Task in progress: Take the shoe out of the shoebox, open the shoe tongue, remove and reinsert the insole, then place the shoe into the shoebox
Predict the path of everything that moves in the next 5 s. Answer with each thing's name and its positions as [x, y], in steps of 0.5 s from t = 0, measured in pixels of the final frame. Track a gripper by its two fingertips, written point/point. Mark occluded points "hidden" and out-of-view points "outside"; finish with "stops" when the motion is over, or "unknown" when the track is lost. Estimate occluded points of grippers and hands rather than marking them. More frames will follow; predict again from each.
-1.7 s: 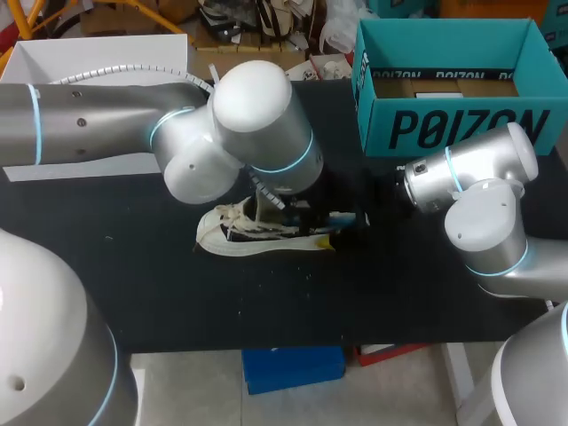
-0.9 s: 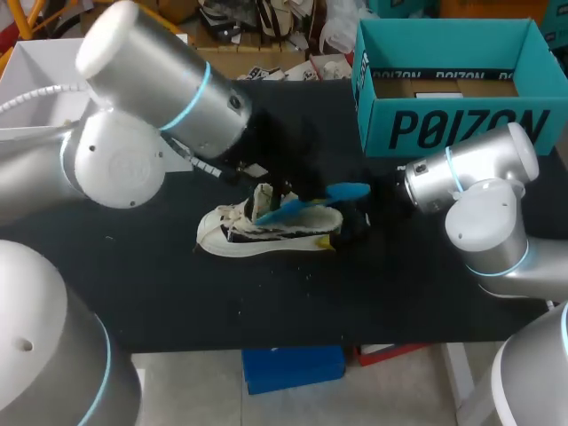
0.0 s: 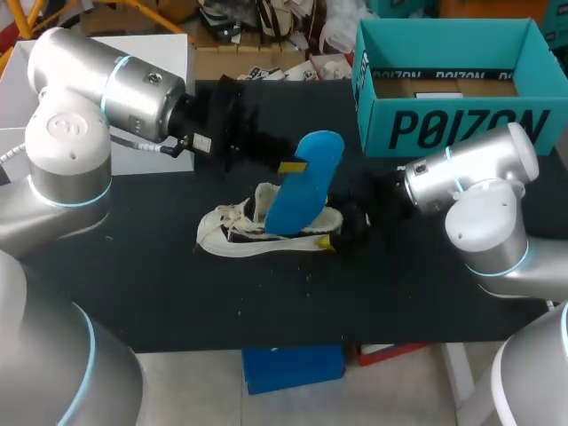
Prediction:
blue and white insole: [304, 185] [308, 171] [313, 138] [316, 108] stops
robot's left gripper: [307, 165]/[306, 167] [306, 140]/[305, 141] [302, 108]/[301, 109] [301, 69]/[300, 70] stops
robot's right gripper: [314, 243]/[314, 215] [314, 243]/[314, 215] [314, 243]/[314, 215] [314, 243]/[314, 215] [316, 242]/[315, 209] [336, 222]/[327, 189] [331, 214]/[324, 181] [326, 222]/[320, 187] [319, 225]/[313, 190] [310, 223]/[303, 187] [309, 225]/[301, 189]

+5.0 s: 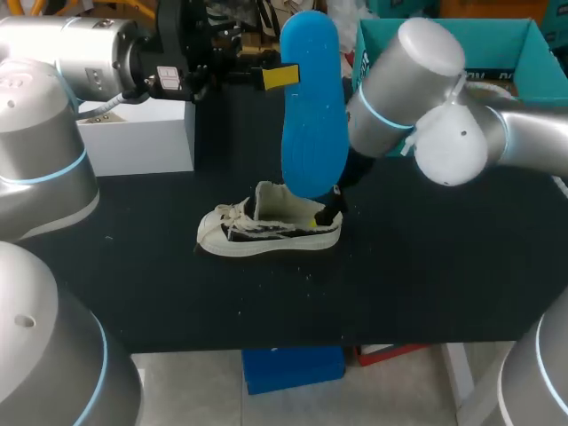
black and white canvas sneaker: [270, 225] [270, 225] [270, 225] [270, 225] [270, 225] [270, 225] [270, 225] [270, 225] [270, 225] [270, 225] [283, 211]
robot's right gripper: [309, 225]/[301, 189] [316, 235]/[311, 199] [319, 242]/[315, 206] [319, 246]/[316, 211] [334, 226]/[329, 191] [319, 208]/[312, 175] [301, 207]/[294, 175] [289, 214]/[283, 182] [284, 217]/[280, 191] [282, 206]/[281, 205] [281, 206]/[281, 205]

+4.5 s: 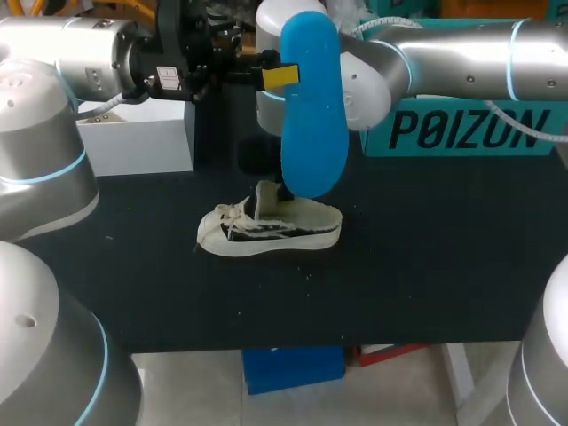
black and white canvas sneaker: [270, 225] [283, 211] [297, 198] [304, 187] [305, 184] [306, 190] [307, 198] [308, 206] stops
robot's right gripper: [282, 206]/[281, 205] [281, 206]/[281, 205] [299, 189]/[299, 188] [315, 165]/[316, 164] [313, 167]/[314, 167] [316, 180]/[317, 180] [313, 191]/[314, 191] [315, 199]/[321, 199] [306, 186]/[344, 193] [311, 155]/[351, 169] [321, 156]/[353, 173]

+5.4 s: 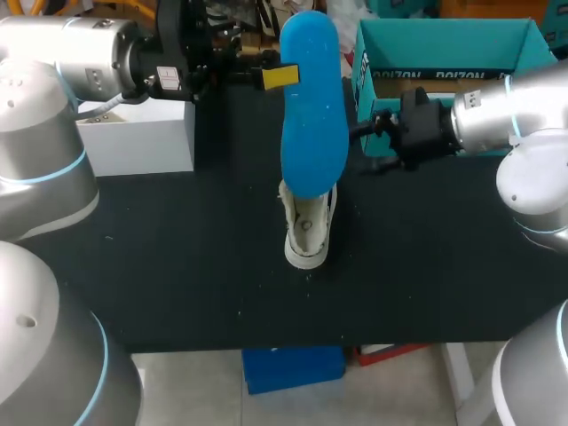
blue and white insole: [314, 106] [321, 121] [321, 120] [314, 149] [307, 186] [309, 209] [306, 217] [302, 222] [305, 228] [296, 238] [290, 215]
robot's left gripper: [298, 70]/[297, 72] [312, 92]/[312, 94] [318, 112]/[317, 114] [323, 149]/[322, 152] [313, 206]/[312, 209] [312, 237]/[311, 239] [302, 254]/[302, 255] [300, 257]/[300, 259] [304, 263]/[304, 264] [291, 278]/[291, 279] [281, 253]/[281, 254]

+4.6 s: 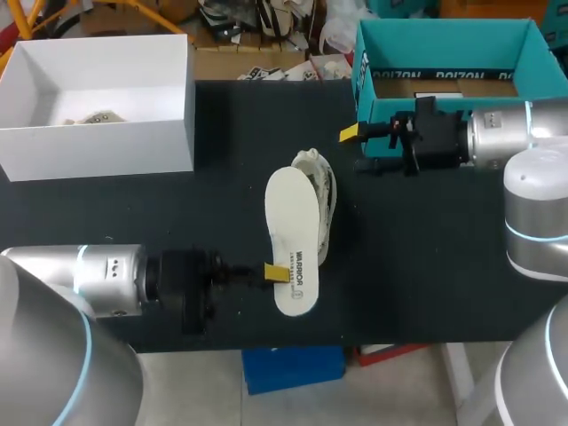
blue and white insole: [293, 240] [290, 209] [290, 182] [300, 173] stops
robot's left gripper: [288, 277]/[288, 278] [281, 245]/[281, 245] [284, 211]/[284, 212] [294, 203]/[294, 204] [295, 203]/[294, 204] [295, 203]/[294, 204] [295, 203]/[294, 204] [295, 203]/[294, 204] [281, 203]/[262, 221] [265, 202]/[229, 228] [272, 205]/[232, 231]
robot's right gripper: [340, 139]/[352, 165] [340, 139]/[352, 165] [340, 139]/[352, 164] [338, 139]/[348, 165] [319, 150]/[326, 174] [300, 161]/[309, 186] [294, 168]/[299, 188] [294, 176]/[294, 178] stops

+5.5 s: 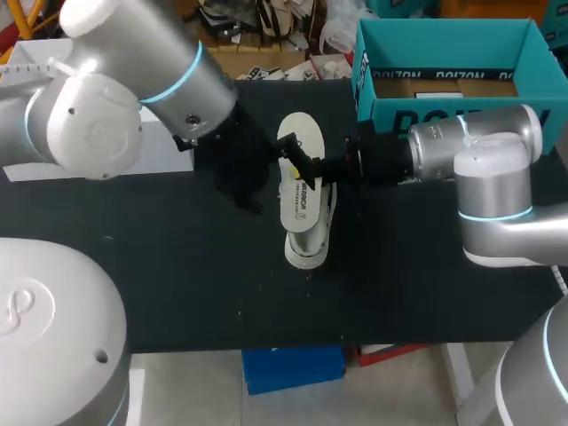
robot's left gripper: [312, 187]/[267, 209] [328, 191]/[278, 203] [323, 173]/[274, 182] [322, 145]/[275, 153] [324, 121]/[279, 127] [325, 105]/[282, 111] [326, 123]/[280, 129] [316, 162]/[268, 171] [300, 172]/[255, 188] [280, 174]/[246, 198] [262, 173]/[249, 205]

